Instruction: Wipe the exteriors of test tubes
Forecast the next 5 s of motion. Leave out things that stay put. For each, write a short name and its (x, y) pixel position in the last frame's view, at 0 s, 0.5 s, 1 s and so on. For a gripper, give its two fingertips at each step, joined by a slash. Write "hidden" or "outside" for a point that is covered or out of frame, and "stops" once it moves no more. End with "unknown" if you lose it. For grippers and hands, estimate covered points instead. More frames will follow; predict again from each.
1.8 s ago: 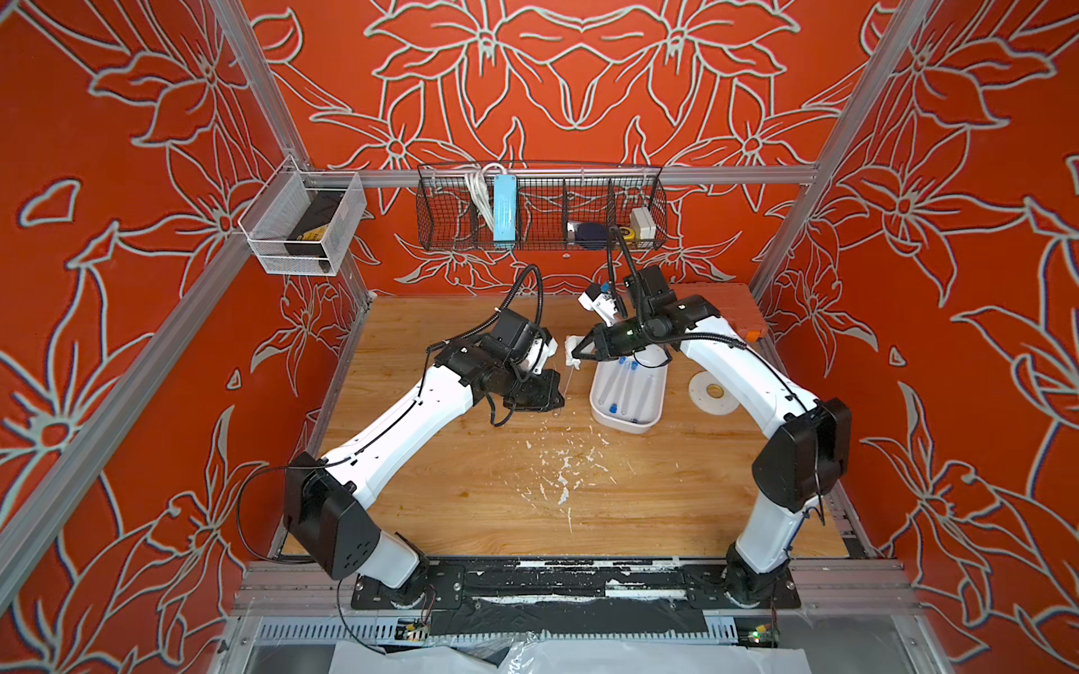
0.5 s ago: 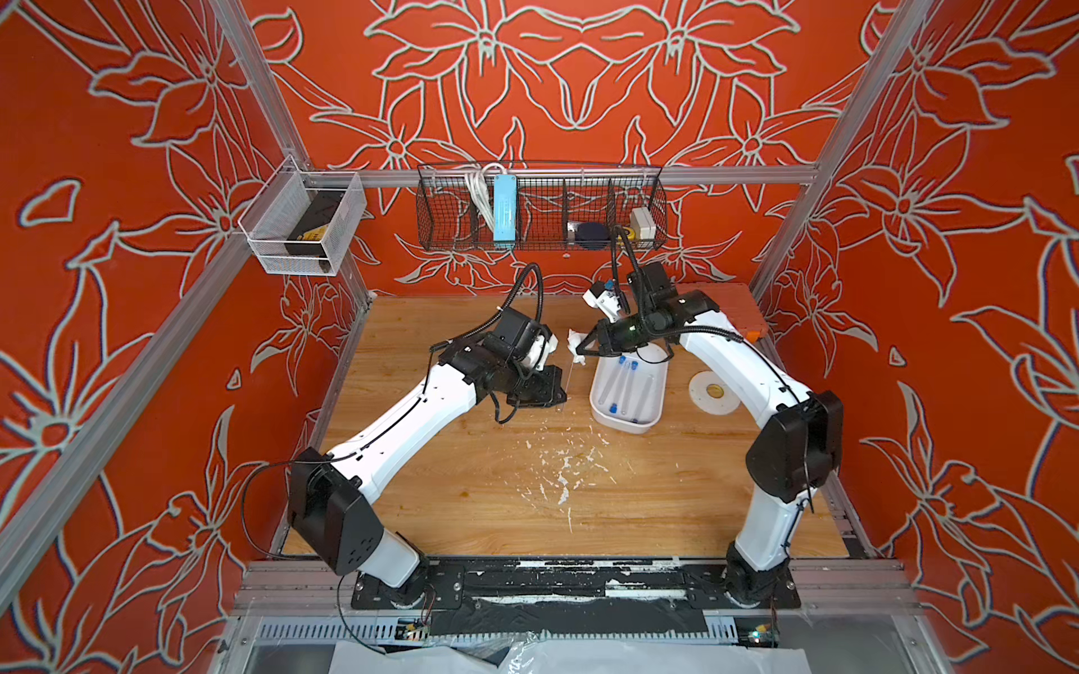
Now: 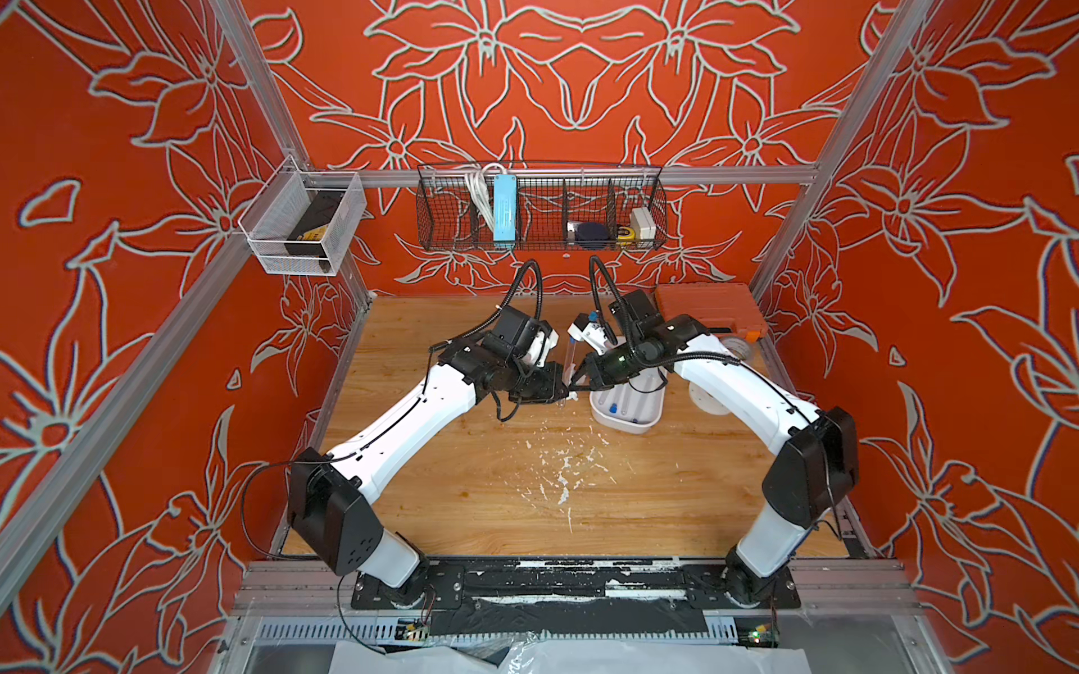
white wipe: (570, 389) (565, 356) (561, 351) (561, 345) (564, 338) (566, 332) (578, 329) (571, 344) (570, 355) (566, 345) (572, 338)
right gripper: (570, 384)/(573, 391) (565, 356)/(566, 362) (561, 352)/(563, 359) (561, 346)/(563, 353) (563, 338)/(565, 345) (565, 330)/(566, 337) (580, 328)/(581, 334) (573, 342)/(575, 349) (572, 353)/(574, 360) (567, 344)/(569, 351) (572, 338)/(574, 344)

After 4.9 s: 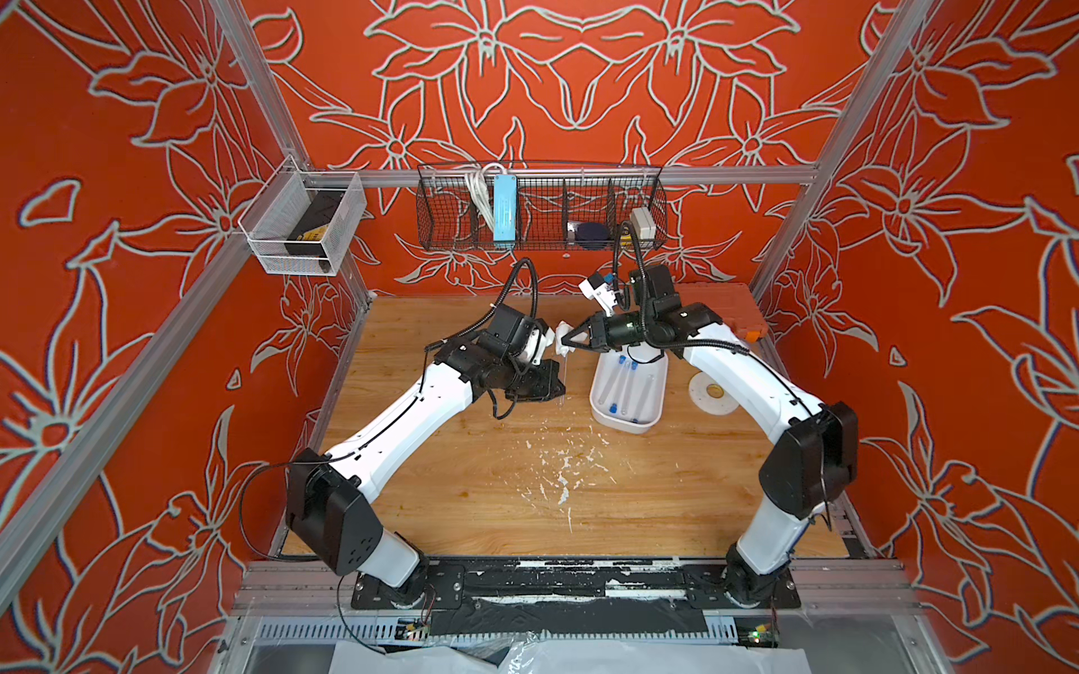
white wipe: (563, 337) (608, 340) (654, 343) (677, 349) (627, 369) (574, 381) (567, 386) (556, 393) (556, 393) hidden hidden
blue-capped test tube: (563, 364) (590, 373) (618, 382) (638, 390) stops
left gripper: (565, 388)/(561, 396) (590, 391)/(583, 399) (615, 395)/(605, 401) (633, 394)/(618, 399) (586, 365)/(575, 376) (508, 337)/(512, 356) (505, 344)/(509, 362) (508, 368)/(509, 388) (495, 384)/(495, 403) (484, 390)/(484, 410) (483, 392)/(483, 412)
right gripper: (563, 337)/(565, 344) (608, 340)/(610, 346) (654, 342)/(656, 349) (677, 348)/(679, 355) (620, 364)/(625, 371) (553, 369)/(564, 378) (537, 372)/(554, 381) (528, 381)/(545, 389) (537, 381)/(553, 395) (523, 405)/(542, 421) (512, 425)/(533, 443)

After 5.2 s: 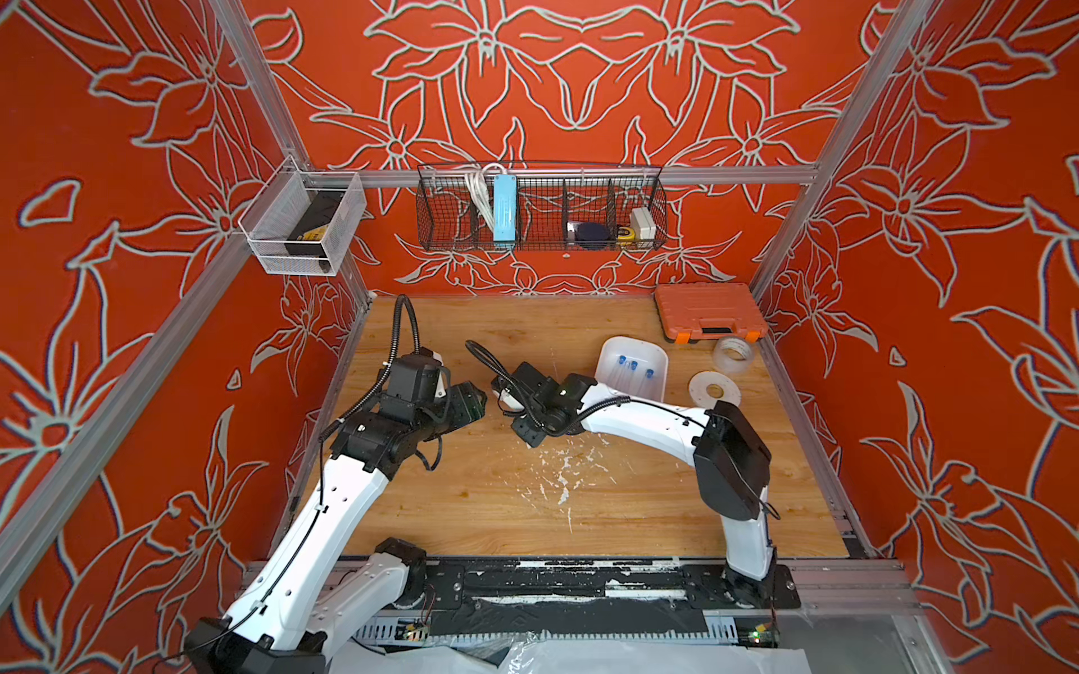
white wipe: hidden (543, 409) (531, 404) (519, 399) (511, 388) (518, 388) (539, 404) (536, 390) (534, 379) (510, 392) (499, 406)
left gripper: (484, 393)/(484, 413) (501, 414)/(498, 431) (518, 410)/(519, 422) (524, 397)/(529, 407) (515, 391)/(520, 401) (507, 387)/(508, 398) (510, 395)/(513, 406) (534, 391)/(540, 402) (530, 384)/(534, 393) (508, 379)/(512, 391) (497, 358)/(502, 378)
right gripper: (513, 428)/(533, 447) (515, 403)/(535, 415) (507, 376)/(526, 397) (500, 358)/(517, 389) (500, 350)/(514, 385) (509, 358)/(523, 395) (527, 369)/(542, 404) (527, 353)/(541, 391) (526, 351)/(537, 389) (552, 352)/(565, 385) (596, 336)/(620, 356)

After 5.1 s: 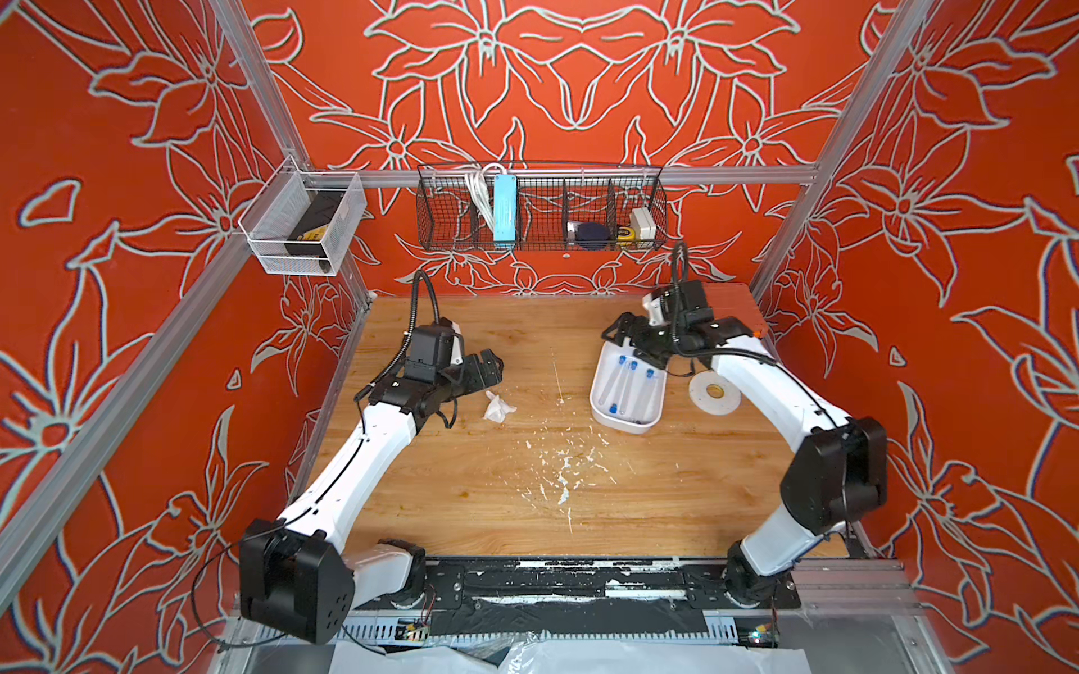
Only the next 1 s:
left gripper: (496, 356)/(501, 376) (484, 374)/(488, 400) (472, 392)/(475, 424)
right gripper: (602, 334)/(627, 352) (637, 360)/(652, 381) (673, 386)/(676, 410)

